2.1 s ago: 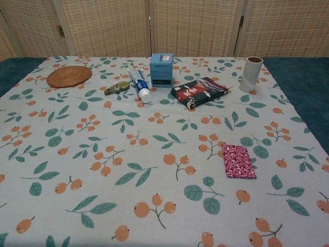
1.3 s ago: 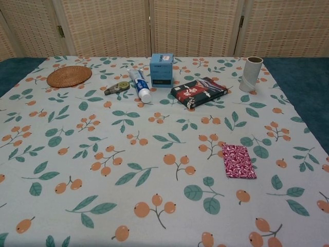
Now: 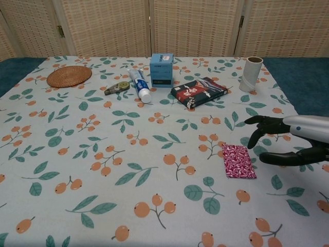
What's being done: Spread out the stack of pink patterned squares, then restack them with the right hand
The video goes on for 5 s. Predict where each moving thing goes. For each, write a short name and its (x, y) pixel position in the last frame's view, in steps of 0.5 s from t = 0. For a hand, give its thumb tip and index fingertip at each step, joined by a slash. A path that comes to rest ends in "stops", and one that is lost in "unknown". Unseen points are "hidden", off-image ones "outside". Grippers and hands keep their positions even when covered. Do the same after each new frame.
pink patterned square: (239, 162) (239, 162) (239, 162) (259, 162) (270, 162) (270, 162) (273, 161) (277, 161) (280, 160) stops
pink patterned square: (239, 162) (239, 162) (239, 162) (241, 162) (241, 162) (241, 162) (241, 162) (241, 162) (241, 162) (241, 157) (241, 151)
right robot hand: (260, 157)/(249, 147) (235, 165)/(231, 153) (231, 171)/(228, 161) (255, 173)/(250, 162) (271, 170)/(266, 159) (263, 168)/(258, 157) (261, 167)/(257, 157) (262, 165)/(258, 156) (255, 170)/(250, 159) (245, 172)/(241, 160) (242, 159)/(240, 150)

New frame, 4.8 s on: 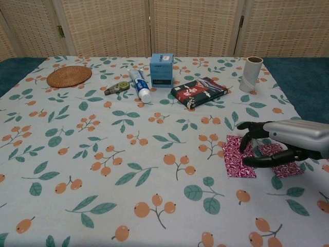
pink patterned square: (241, 151) (241, 151) (241, 151) (243, 140) (244, 134) stops
pink patterned square: (239, 161) (239, 161) (239, 161) (238, 156) (238, 154) (238, 154) (239, 156) (245, 164) (249, 169) stops
right robot hand: (243, 161)/(241, 152) (242, 155)/(240, 146) (249, 182)/(243, 167) (247, 166)/(244, 155) (243, 149)/(243, 143) (236, 144)/(237, 137) (230, 146)/(232, 140) (234, 154)/(234, 146) (254, 151)/(254, 143) (267, 148)/(267, 141) (269, 155)/(268, 148)

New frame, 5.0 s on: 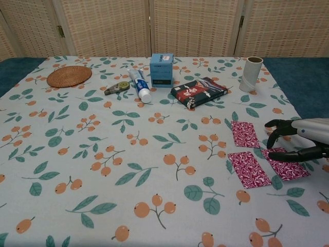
pink patterned square: (249, 169) (249, 169) (249, 169) (249, 169) (249, 169) (249, 169) (249, 169) (254, 168) (271, 161) (288, 160) (293, 163)
right robot hand: (269, 155)/(268, 148) (283, 149)/(281, 142) (287, 162)/(273, 136) (277, 177)/(257, 140) (263, 185)/(242, 144) (258, 190)/(237, 150) (257, 188)/(237, 151) (263, 187)/(241, 151) (277, 177)/(256, 145) (291, 175)/(272, 144) (298, 180)/(278, 146)

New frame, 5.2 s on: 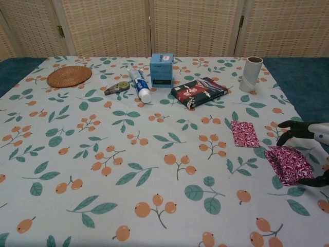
pink patterned square: (245, 134) (245, 134) (245, 134) (245, 134) (245, 134) (245, 134) (244, 134) (255, 139) (274, 149) (288, 161) (289, 162)
right robot hand: (298, 181)/(278, 145) (301, 184)/(278, 144) (292, 171)/(271, 130) (270, 151)/(255, 115) (247, 147)/(239, 115) (246, 148)/(240, 118) (247, 147)/(240, 120) (262, 154)/(251, 125) (287, 164)/(268, 133) (302, 177)/(279, 144) (301, 179)/(278, 145)

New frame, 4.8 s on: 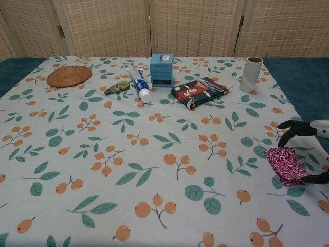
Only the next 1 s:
right robot hand: (301, 179)/(279, 146) (301, 180)/(277, 143) (316, 160)/(292, 121)

